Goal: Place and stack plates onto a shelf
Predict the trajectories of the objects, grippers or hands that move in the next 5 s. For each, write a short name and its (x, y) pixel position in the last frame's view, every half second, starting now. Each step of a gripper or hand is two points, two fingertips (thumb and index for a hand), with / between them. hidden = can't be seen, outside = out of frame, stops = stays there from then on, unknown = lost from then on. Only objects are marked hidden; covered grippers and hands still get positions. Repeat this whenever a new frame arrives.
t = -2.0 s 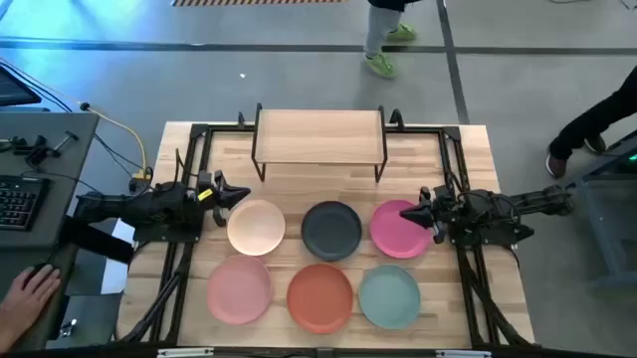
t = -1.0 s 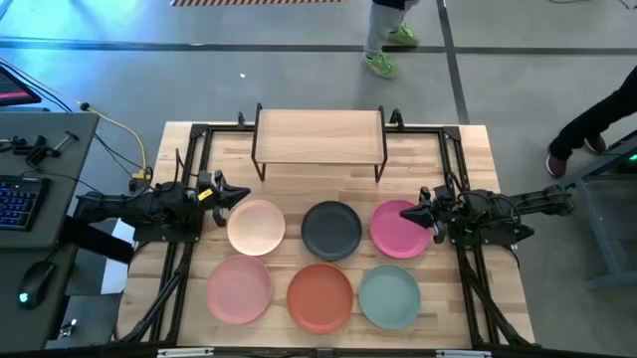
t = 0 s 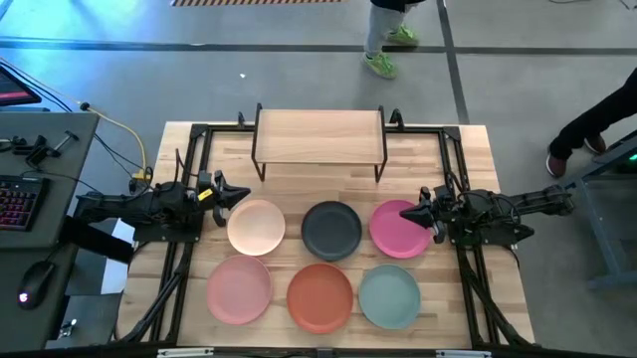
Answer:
hand on the right: outside outside outside (631, 98)/(622, 95) outside (595, 301)/(583, 289) outside outside outside outside outside
robot's right gripper: (400, 215)/(400, 215) (400, 215)/(400, 215) (400, 215)/(400, 215) (418, 176)/(418, 176) (406, 177)/(406, 176) (357, 211)/(364, 213) (355, 237)/(365, 235) (354, 232)/(364, 231) (353, 227)/(364, 226) (353, 226)/(362, 225) (356, 227)/(356, 227)

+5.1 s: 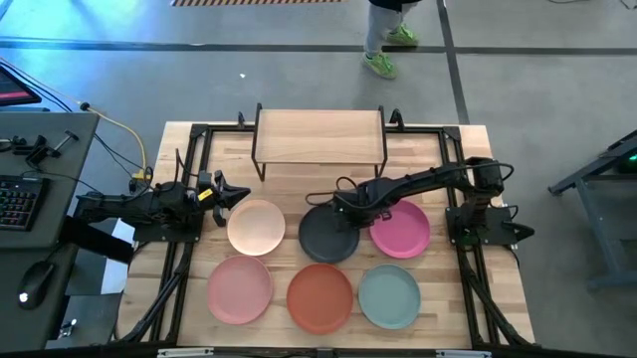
dark grey plate: (329, 234) (329, 208) (336, 141) (347, 136) (345, 137) (345, 137) (345, 137) (345, 137) (351, 137) stops
robot's right gripper: (355, 228)/(355, 228) (356, 199)/(356, 199) (366, 147)/(366, 147) (376, 143)/(376, 143) (373, 143)/(374, 144) (379, 130)/(386, 133) (358, 114)/(359, 114) (332, 139)/(332, 139) (342, 143)/(342, 143) (340, 138)/(340, 138) (334, 131)/(334, 131)

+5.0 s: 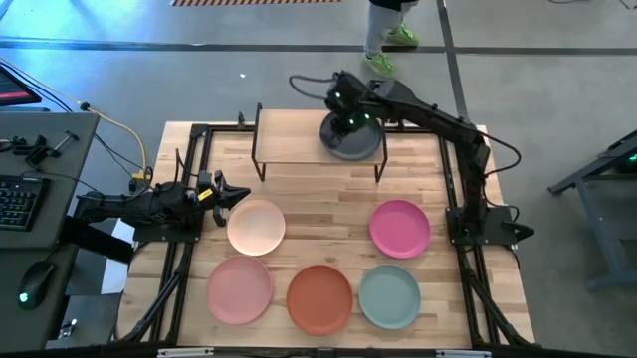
light pink plate: (240, 289) (240, 289) (240, 289) (240, 289) (240, 289) (240, 289) (241, 288) (242, 299) (239, 254) (268, 186) (279, 157)
robot's left gripper: (251, 191)/(251, 191) (250, 189)/(250, 189) (250, 188)/(250, 188) (245, 206)/(243, 210) (215, 256)/(220, 261) (214, 270)/(221, 274) (212, 270)/(219, 274) (218, 278)/(219, 278) (214, 245)/(214, 245) (236, 165)/(236, 165) (262, 125)/(262, 125)
robot's right gripper: (334, 131)/(334, 131) (340, 173)/(340, 173) (340, 192)/(340, 192) (339, 184)/(339, 184) (342, 187)/(342, 187) (343, 184)/(343, 184) (343, 185)/(343, 185) (343, 187)/(343, 187) (344, 181)/(344, 181) (355, 174)/(355, 174) (355, 175)/(355, 175)

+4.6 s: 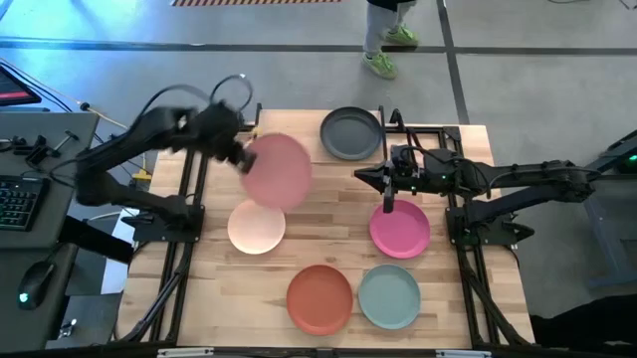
light pink plate: (276, 172) (280, 154) (285, 136) (288, 129) stops
robot's left gripper: (246, 152)/(246, 152) (264, 122)/(264, 122) (261, 114)/(261, 114) (264, 111)/(265, 111) (266, 100)/(270, 102) (263, 107)/(265, 111) (255, 156)/(255, 160) (260, 178)/(260, 182) stops
robot's right gripper: (355, 174)/(355, 174) (355, 175)/(355, 175) (355, 175)/(355, 175) (355, 175)/(355, 175) (355, 173)/(355, 173) (356, 155)/(357, 151) (356, 154)/(358, 148) (364, 210)/(366, 206) (402, 262)/(408, 259) (425, 244)/(432, 245) (423, 242)/(430, 244)

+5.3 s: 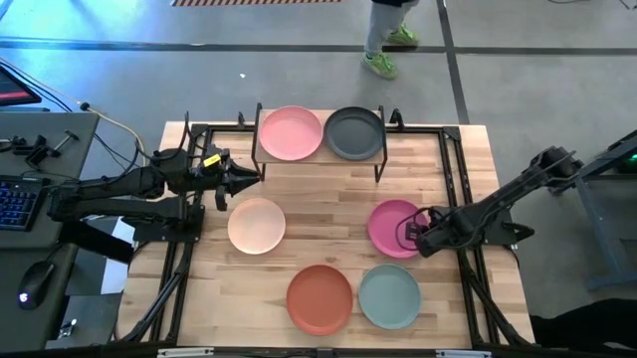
magenta plate: (398, 229) (388, 231) (372, 174) (358, 133) (359, 129) (353, 132) stops
hand on the right: outside outside outside outside outside outside outside outside outside (613, 247)/(614, 260) (590, 217)/(593, 230)
robot's left gripper: (260, 174)/(260, 178) (239, 154)/(238, 159) (243, 152)/(242, 156) (245, 152)/(245, 157) (245, 152)/(245, 156) (245, 152)/(245, 156) (245, 152)/(245, 156) (245, 150)/(245, 154) (251, 150)/(251, 154) (251, 150)/(252, 155) (258, 219)/(257, 225)
robot's right gripper: (420, 240)/(425, 241) (417, 230)/(417, 230) (410, 160)/(410, 160) (382, 119)/(382, 119) (388, 126)/(388, 126) (379, 131)/(379, 131) (376, 130)/(380, 130) (388, 132)/(396, 130) (382, 153)/(382, 152) (377, 154)/(377, 152) (377, 154)/(377, 151)

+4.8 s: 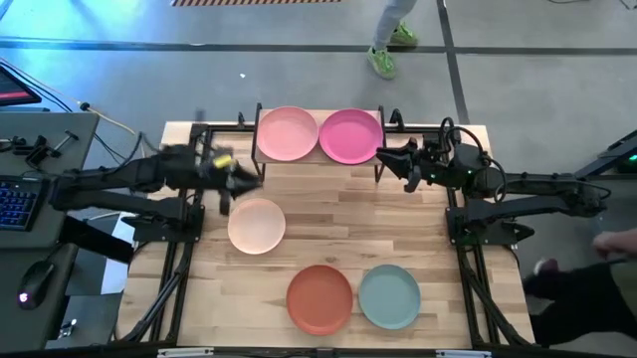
cream plate: (257, 226) (256, 226) (256, 226) (262, 230) (262, 231) (262, 241) (258, 216) (274, 157) (289, 126) (289, 129) (287, 132)
hand on the right: (596, 240)/(601, 254) (581, 182)/(582, 194) (566, 125)/(562, 135) (554, 53)/(548, 62) outside outside outside outside outside outside outside
robot's left gripper: (263, 179)/(263, 185) (236, 231)/(238, 235) (228, 239)/(232, 240) (233, 241)/(237, 241) (233, 240)/(238, 240) (236, 240)/(236, 240) (232, 219)/(232, 219) (242, 139)/(242, 139) (263, 112)/(263, 112) (263, 119)/(263, 119) (260, 117)/(262, 118)

